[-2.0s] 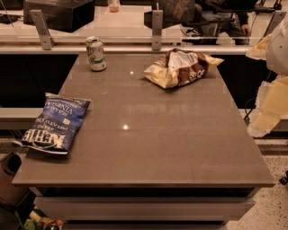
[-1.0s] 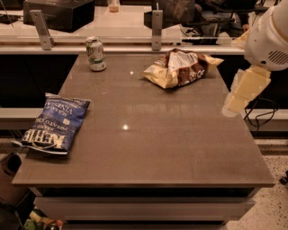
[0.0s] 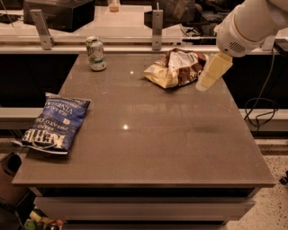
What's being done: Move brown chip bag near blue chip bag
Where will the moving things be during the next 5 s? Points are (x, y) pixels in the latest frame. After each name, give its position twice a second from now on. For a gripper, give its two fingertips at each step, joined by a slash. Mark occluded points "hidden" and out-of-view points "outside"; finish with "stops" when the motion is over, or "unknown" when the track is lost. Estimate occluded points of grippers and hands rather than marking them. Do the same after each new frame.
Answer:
brown chip bag: (180, 68) (180, 68) (180, 68) (180, 68) (180, 68) (180, 68) (179, 68) (176, 67) (174, 67) (174, 65) (177, 64)
robot gripper: (201, 89)/(215, 31) (196, 86)/(208, 31) (195, 85)/(206, 31) (189, 82)/(198, 30) (181, 77)/(188, 31) (176, 82)/(181, 37) (171, 88)/(176, 46) (169, 88)/(173, 53) (168, 84)/(172, 61) (170, 77)/(172, 65) (173, 74)/(174, 66)

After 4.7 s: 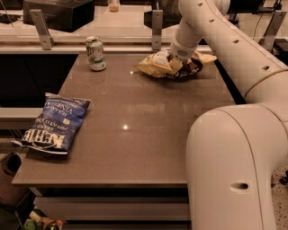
brown chip bag: (175, 65) (178, 64) (181, 63) (188, 64) (190, 64) (189, 63) (185, 64) (179, 67) (168, 71) (159, 74) (151, 75)
robot gripper: (170, 75)/(172, 66) (174, 74)/(176, 66) (178, 73)/(180, 65) (184, 73)/(186, 65) (186, 73)/(188, 64) (184, 73)/(187, 64) (178, 75)/(180, 66) (171, 78)/(174, 69) (162, 83)/(165, 73) (154, 87)/(157, 77) (147, 88)/(150, 78)

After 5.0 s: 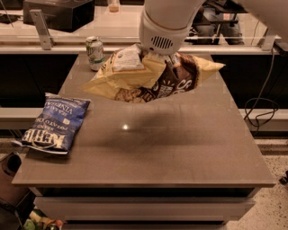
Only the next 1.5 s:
brown chip bag: (151, 75) (148, 95) (144, 115) (142, 128)
robot gripper: (147, 88)/(150, 78) (146, 93)/(150, 65) (144, 99)/(151, 52) (144, 102)/(151, 44)

